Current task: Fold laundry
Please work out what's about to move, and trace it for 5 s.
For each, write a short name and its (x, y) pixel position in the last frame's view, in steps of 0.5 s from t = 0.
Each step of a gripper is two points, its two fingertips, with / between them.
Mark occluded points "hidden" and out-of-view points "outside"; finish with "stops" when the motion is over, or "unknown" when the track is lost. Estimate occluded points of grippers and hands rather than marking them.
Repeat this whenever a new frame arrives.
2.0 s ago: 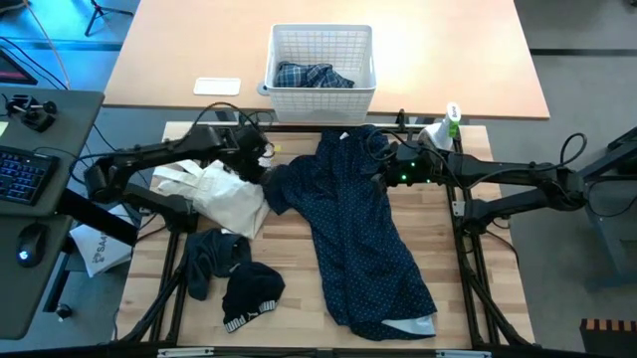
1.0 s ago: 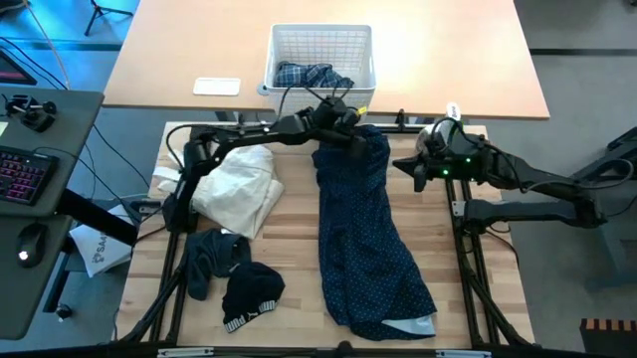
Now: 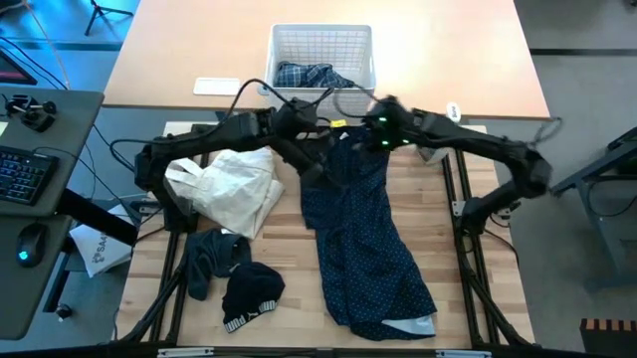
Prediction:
robot's left gripper: (337, 187)/(338, 191) (263, 150)/(267, 156) (246, 141)/(252, 147) (248, 140)/(255, 146) (248, 136)/(254, 143) (252, 138)/(259, 144) (247, 139)/(255, 146) (251, 140)/(259, 147) (255, 141)/(263, 148) (256, 141)/(264, 149) (263, 145)/(270, 152)
robot's right gripper: (350, 152)/(357, 146) (305, 161)/(312, 154) (304, 169)/(305, 168) (316, 152)/(316, 152) (339, 155)/(339, 155) (343, 162)/(343, 162) (345, 135)/(345, 135) (351, 136)/(357, 127) (327, 195)/(328, 183) (327, 183)/(328, 181) (346, 156)/(346, 155)

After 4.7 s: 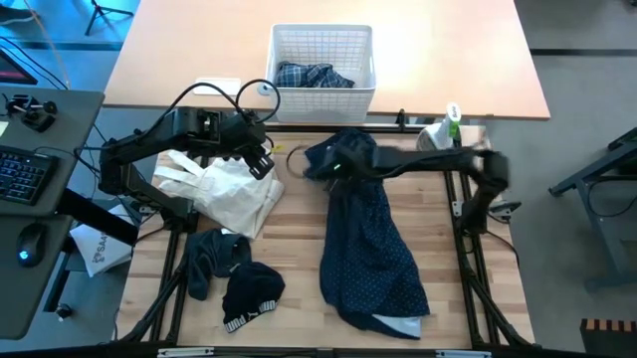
robot's left gripper: (256, 142)/(264, 150) (268, 144)/(275, 151) (271, 145)/(278, 152) (271, 145)/(278, 152) (273, 142)/(280, 150) (283, 136)/(290, 144) (301, 122)/(309, 129) (271, 165)/(279, 172) (287, 182)/(294, 188) (292, 181)/(300, 185) (301, 179)/(306, 183)
robot's right gripper: (333, 168)/(333, 167) (350, 168)/(350, 168) (325, 203)/(325, 202) (368, 180)/(369, 180) (359, 191)/(366, 183) (332, 185)/(334, 183) (328, 166)/(328, 166) (359, 158)/(364, 156) (374, 175)/(382, 168) (386, 190)/(393, 184) (382, 186)/(388, 180)

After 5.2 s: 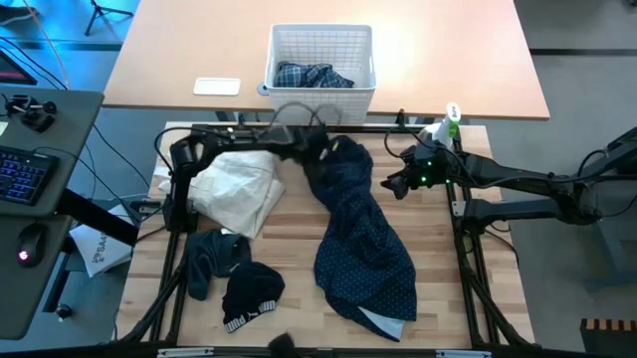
navy dotted shirt: (359, 239) (348, 216) (341, 205) (340, 206) (340, 206) (332, 212) (325, 219) stops
robot's left gripper: (309, 157)/(309, 158) (321, 98)/(321, 99) (289, 115)/(294, 122) (285, 208)/(292, 214) (301, 234)/(308, 235) (310, 258)/(311, 259) (308, 266)/(308, 266) (331, 287)/(334, 290) (305, 290)/(308, 295) (276, 244)/(281, 249) (271, 255)/(276, 260)
robot's right gripper: (380, 184)/(387, 178) (377, 184)/(384, 181) (377, 194)/(383, 189) (379, 201)/(384, 194) (374, 205)/(379, 199) (371, 219)/(374, 212) (376, 226)/(380, 218) (378, 234)/(381, 226) (377, 255)/(381, 247) (328, 274)/(335, 266) (320, 267)/(324, 262)

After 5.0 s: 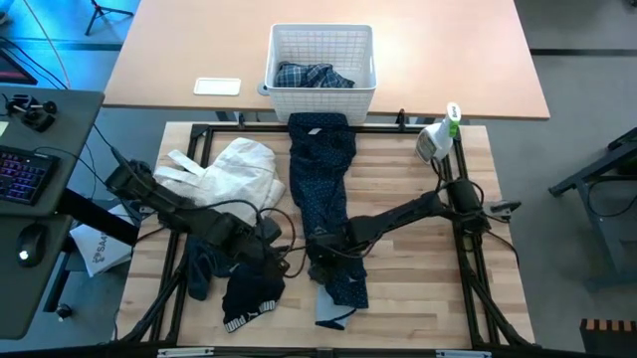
navy dotted shirt: (326, 215) (326, 216) (324, 244) (327, 243) (328, 242) (327, 242) (328, 241) (332, 238) (335, 235) (336, 233) (335, 222)
white cloth tote bag: (228, 189) (228, 189) (228, 189) (228, 189) (228, 189) (228, 189) (230, 188) (238, 181) (246, 175) stops
robot's left gripper: (271, 255)/(276, 260) (246, 266)/(251, 271) (235, 262)/(241, 266) (244, 260)/(250, 264) (252, 236)/(259, 240) (273, 189)/(286, 195) (279, 164)/(291, 164) (285, 170)/(295, 169) (329, 141)/(330, 142) (330, 141)/(330, 141) (326, 132)/(326, 132)
robot's right gripper: (320, 267)/(324, 262) (307, 275)/(307, 275) (328, 288)/(328, 288) (353, 293)/(353, 293) (357, 302)/(358, 302) (364, 231)/(365, 226) (370, 170)/(375, 165) (358, 165)/(363, 159) (361, 156)/(369, 154) (356, 152)/(365, 152) (360, 132)/(360, 132)

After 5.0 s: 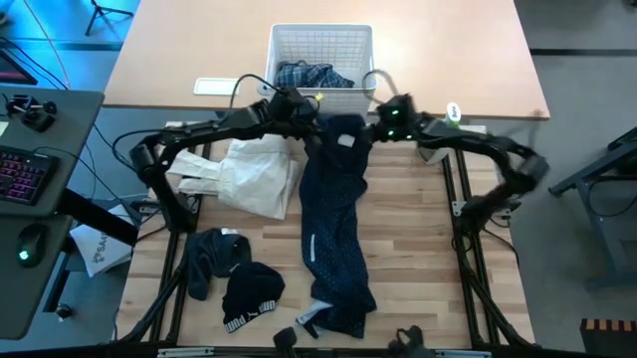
navy dotted shirt: (335, 222) (342, 190) (339, 192) (335, 195) (335, 195) (335, 195) (336, 196) (335, 230) (333, 236) (333, 236) (346, 213)
robot's left gripper: (326, 132)/(326, 132) (318, 120)/(318, 121) (313, 101)/(313, 102) (287, 117)/(294, 121) (303, 174)/(302, 182) (311, 233)/(315, 240) (323, 255)/(325, 257) (329, 290)/(329, 290) (295, 316)/(296, 320) (310, 301)/(312, 306) (306, 285)/(309, 289)
robot's right gripper: (360, 132)/(360, 132) (374, 114)/(374, 114) (368, 108)/(368, 108) (366, 122)/(373, 119) (367, 196)/(372, 191) (378, 245)/(382, 242) (380, 257)/(381, 252) (382, 258)/(383, 253) (378, 266)/(380, 261) (344, 240)/(348, 237) (350, 185)/(351, 185)

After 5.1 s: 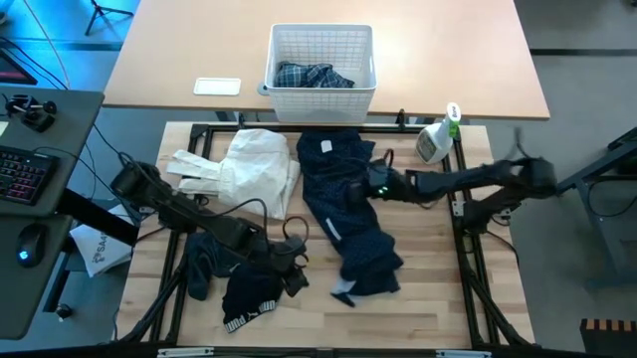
navy dotted shirt: (347, 210) (347, 211) (346, 212) (346, 212) (346, 212) (346, 219) (347, 226) (349, 228) (354, 233) (360, 241) (359, 235)
robot's left gripper: (305, 280)/(308, 285) (320, 256)/(323, 260) (316, 266)/(320, 270) (316, 267)/(319, 271) (317, 264)/(321, 268) (317, 265)/(320, 269) (320, 259)/(324, 263) (326, 236)/(331, 239) (315, 212)/(320, 215) (316, 191)/(321, 194) (322, 138)/(324, 141)
robot's right gripper: (351, 185)/(351, 184) (380, 272)/(380, 272) (373, 290)/(372, 281) (366, 283)/(364, 276) (362, 269)/(362, 269) (369, 281)/(369, 281) (380, 312)/(377, 307) (367, 250)/(368, 247) (364, 301)/(363, 298) (353, 210)/(354, 209) (329, 181)/(330, 181)

